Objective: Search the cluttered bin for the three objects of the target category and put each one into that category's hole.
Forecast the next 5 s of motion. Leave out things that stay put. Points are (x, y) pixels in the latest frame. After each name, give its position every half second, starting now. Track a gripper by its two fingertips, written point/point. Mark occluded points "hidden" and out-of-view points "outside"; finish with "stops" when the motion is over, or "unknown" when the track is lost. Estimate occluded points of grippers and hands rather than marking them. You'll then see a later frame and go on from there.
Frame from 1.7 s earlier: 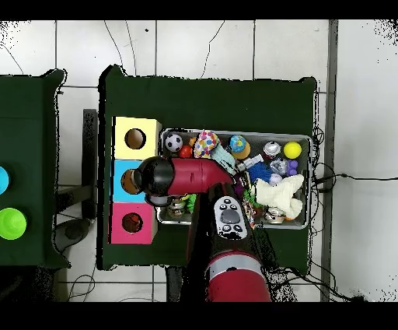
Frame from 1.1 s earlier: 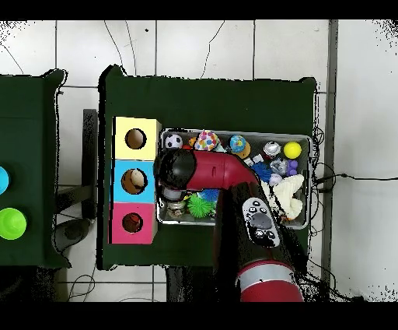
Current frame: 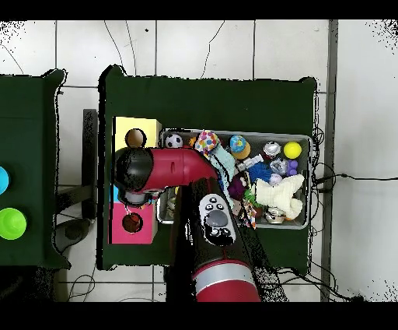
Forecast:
small yellow toy: hidden (121, 205) (121, 207) (119, 204) (117, 206) (119, 218) hidden hidden hidden hidden hidden
gripper: (146, 192)/(147, 192) (127, 197)/(128, 197) (124, 199)/(126, 199) (125, 197)/(126, 197) (124, 199)/(126, 199) (124, 208)/(125, 208) (122, 219)/(124, 219) (121, 222)/(122, 222) (125, 221)/(126, 221) (142, 219)/(144, 219) (142, 219)/(144, 219)

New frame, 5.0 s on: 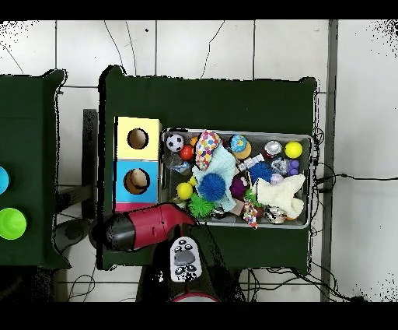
gripper: (142, 219)/(144, 219) (138, 218)/(143, 218) (133, 218)/(144, 218) (133, 218)/(144, 218) (133, 218)/(144, 218) (129, 221)/(140, 221) stops

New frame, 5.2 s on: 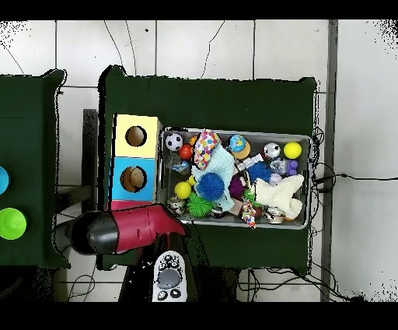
gripper: (128, 220)/(139, 220) (131, 214)/(131, 214) (126, 203)/(127, 203) (118, 198)/(132, 199) (118, 196)/(132, 197) (118, 196)/(132, 197) (119, 195)/(132, 197) (109, 189)/(123, 190) (96, 183)/(110, 183) (95, 183)/(109, 183) (96, 189)/(110, 189)

